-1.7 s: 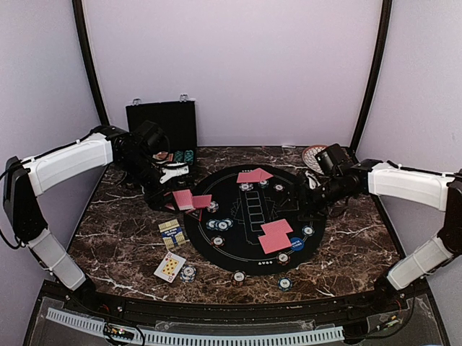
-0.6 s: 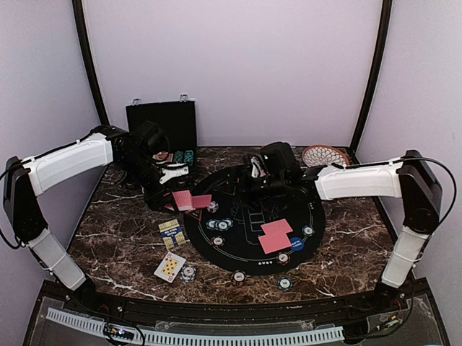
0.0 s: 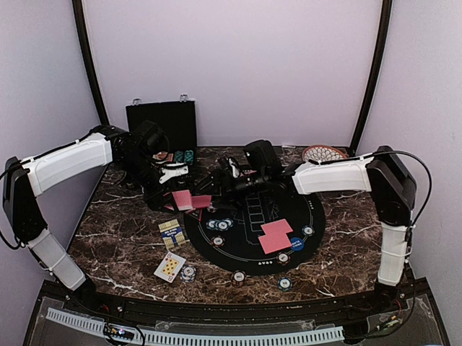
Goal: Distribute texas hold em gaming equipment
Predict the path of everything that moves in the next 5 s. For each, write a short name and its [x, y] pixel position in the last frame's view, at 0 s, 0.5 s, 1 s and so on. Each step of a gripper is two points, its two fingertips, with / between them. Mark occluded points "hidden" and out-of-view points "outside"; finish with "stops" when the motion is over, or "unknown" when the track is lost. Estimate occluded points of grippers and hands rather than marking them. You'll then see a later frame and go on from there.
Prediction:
deck of red-backed cards: [183, 200] [186, 197] [189, 193] [191, 192] [192, 193] [193, 194] [192, 195] [191, 195] stops
red-backed ace card: [182, 198] [185, 195] [188, 191] stops
robot's left gripper: [176, 195]/[177, 212] [178, 189]/[180, 206] [182, 188]/[184, 205] [184, 187]/[186, 203] [184, 188]/[186, 204] [185, 188]/[187, 205] [183, 190]/[186, 206] [182, 189]/[184, 206] stops
robot's right gripper: [196, 192]/[213, 206] [186, 190]/[201, 204] [176, 191]/[191, 204] [173, 192]/[187, 205] [174, 194]/[184, 204] [179, 194]/[189, 204] [183, 196]/[193, 207] [189, 192]/[197, 201] [196, 194]/[199, 198] [199, 194]/[201, 196] [199, 191]/[204, 198]

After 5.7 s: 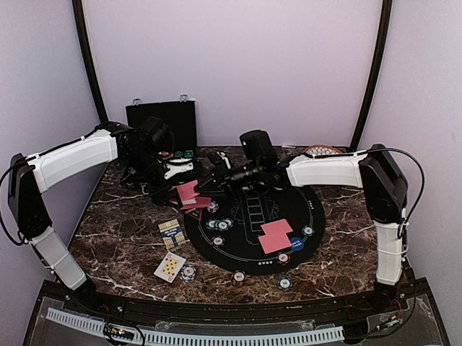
deck of red-backed cards: [187, 196] [187, 197] [187, 197] [185, 197] [184, 197] [181, 196] [180, 196] stops
red-backed ace card: [188, 190] [186, 189] [195, 189] [221, 184] [248, 176] hidden hidden hidden [253, 202] [258, 204] [257, 203]
robot's right gripper: [195, 191]/[198, 195] [194, 192]/[195, 193] [213, 191]/[214, 191] [237, 188]/[238, 188] [255, 173]/[255, 173] [264, 170]/[264, 170] [262, 184]/[263, 184] [250, 196]/[250, 196] [246, 206]/[246, 205] [250, 214]/[250, 213] [241, 209]/[254, 203]

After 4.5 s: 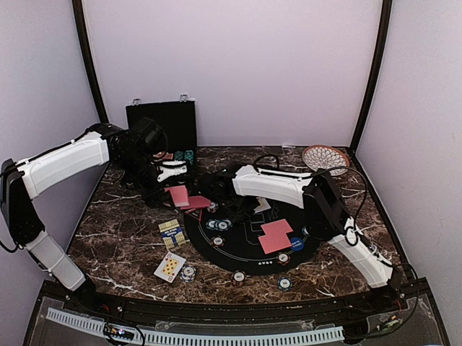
red-backed playing card: [276, 228] [276, 228] [276, 228] [276, 228] [277, 229] [282, 240] [280, 246] [277, 247] [286, 255] [292, 260] [292, 261]
red-backed clubs face card: [274, 241] [274, 241] [274, 241] [274, 241] [274, 242] [280, 244] [278, 259] [276, 267] [272, 269] stops
robot's right gripper: [250, 213]/[250, 213] [240, 208]/[253, 203] [243, 188]/[262, 189] [253, 213]/[268, 213] [257, 218]/[270, 219] [263, 234]/[275, 234] [264, 233]/[276, 232] [264, 235]/[275, 234] [267, 248]/[277, 247] [260, 231]/[273, 230] [221, 210]/[239, 218]

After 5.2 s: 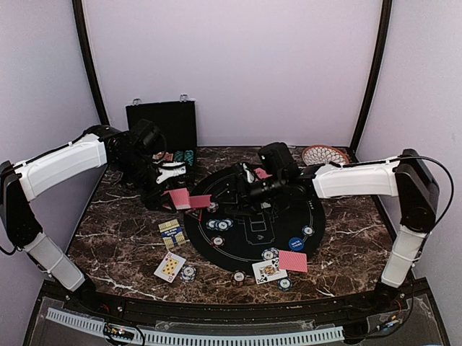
deck of red-backed cards: [180, 199] [185, 195] [187, 193] [188, 193] [189, 194] [189, 194] [189, 195] stops
red-backed ace card: [180, 197] [184, 193] [187, 192] [188, 191] [188, 192] stops
robot's left gripper: [173, 193]/[175, 211] [178, 190]/[180, 207] [181, 187]/[183, 205] [182, 187]/[183, 205] [182, 188]/[184, 206] [182, 188]/[184, 206] [181, 189]/[182, 207] stops
robot's right gripper: [211, 200]/[226, 212] [194, 189]/[206, 204] [183, 188]/[194, 204] [180, 194]/[190, 208] [189, 195]/[198, 205] [188, 191]/[198, 203] [183, 195]/[191, 204] [194, 194]/[199, 201] [204, 190]/[208, 196] [203, 191]/[208, 198] [198, 198]/[200, 201]

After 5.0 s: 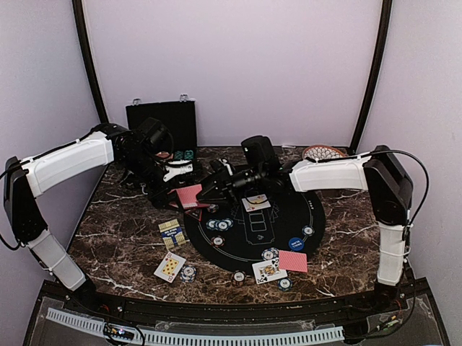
red-backed ace card: [190, 195] [199, 190] [237, 187] [279, 193] hidden hidden [251, 211] stops
robot's right gripper: [198, 198]/[200, 201] [204, 199]/[204, 199] [242, 190]/[242, 190] [285, 187]/[286, 187] [270, 201]/[270, 201] [254, 212]/[254, 211] [238, 222]/[248, 217] [225, 198]/[243, 197] [203, 184]/[220, 196] [191, 196]/[207, 210] [181, 191]/[195, 207]

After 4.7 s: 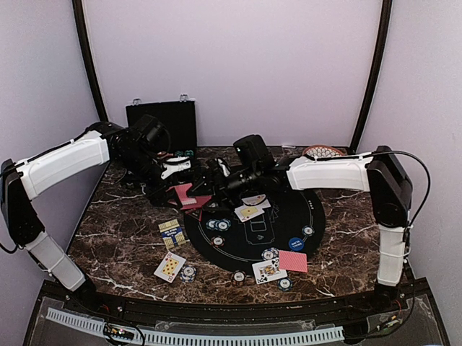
red-backed playing card: [185, 192] [187, 190] [188, 191] [190, 192] [191, 192] [191, 191] [194, 191] [243, 195] [277, 200] [283, 206] [273, 211]
robot's right gripper: [187, 195]/[203, 210] [177, 191]/[191, 206] [184, 194]/[196, 208] [192, 195]/[203, 206] [198, 194]/[203, 201] [200, 193]/[201, 195] [204, 190]/[204, 191] [255, 188]/[256, 189] [293, 190]/[294, 190] [282, 205]/[282, 204] [264, 216]/[265, 215]

